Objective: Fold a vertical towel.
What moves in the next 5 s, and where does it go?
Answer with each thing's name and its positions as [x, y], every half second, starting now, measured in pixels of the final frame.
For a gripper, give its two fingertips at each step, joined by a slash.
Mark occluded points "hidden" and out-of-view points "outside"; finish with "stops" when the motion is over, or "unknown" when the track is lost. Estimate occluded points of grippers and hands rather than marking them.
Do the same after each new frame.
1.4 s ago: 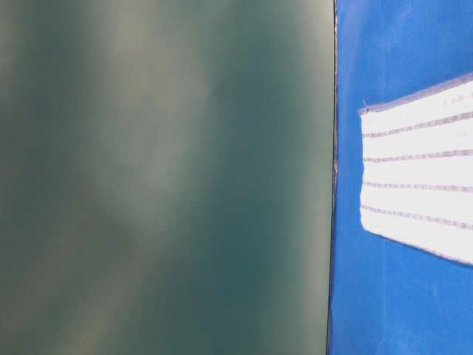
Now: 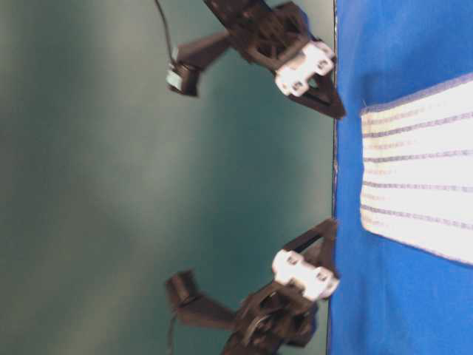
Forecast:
white towel with blue stripes: [423, 170] [423, 170] [423, 170] [403, 168] [377, 166] [373, 163] [404, 161] [445, 160] [445, 163] [443, 168] [443, 168]
robot's left gripper: [312, 245]/[327, 219] [353, 227]/[368, 206] [363, 215]/[366, 211] [316, 214]/[319, 209] [272, 216]/[275, 212] [277, 233]/[281, 231] [352, 249]/[359, 251] [443, 264]/[454, 270] [461, 260]/outside [445, 253]/outside [270, 303]/outside
robot's right gripper: [340, 121]/[323, 100] [373, 129]/[356, 110] [368, 125]/[360, 116] [320, 125]/[314, 115] [267, 124]/[262, 115] [260, 113]/[254, 108] [332, 89]/[321, 93] [442, 72]/[423, 78] [464, 81]/[443, 87] outside/[446, 90] outside/[273, 51]

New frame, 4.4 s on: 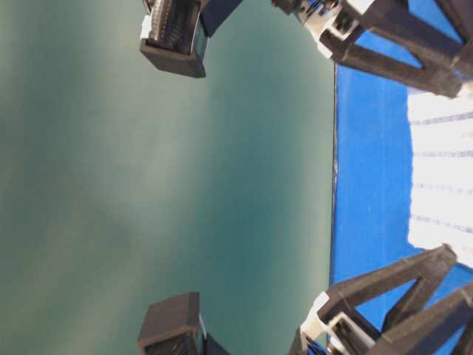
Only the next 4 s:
robot's left gripper: [442, 249]/outside [333, 287]/[371, 340] outside outside outside stops
robot's right gripper: outside/[443, 97] [363, 4]/[336, 61] outside outside outside stops

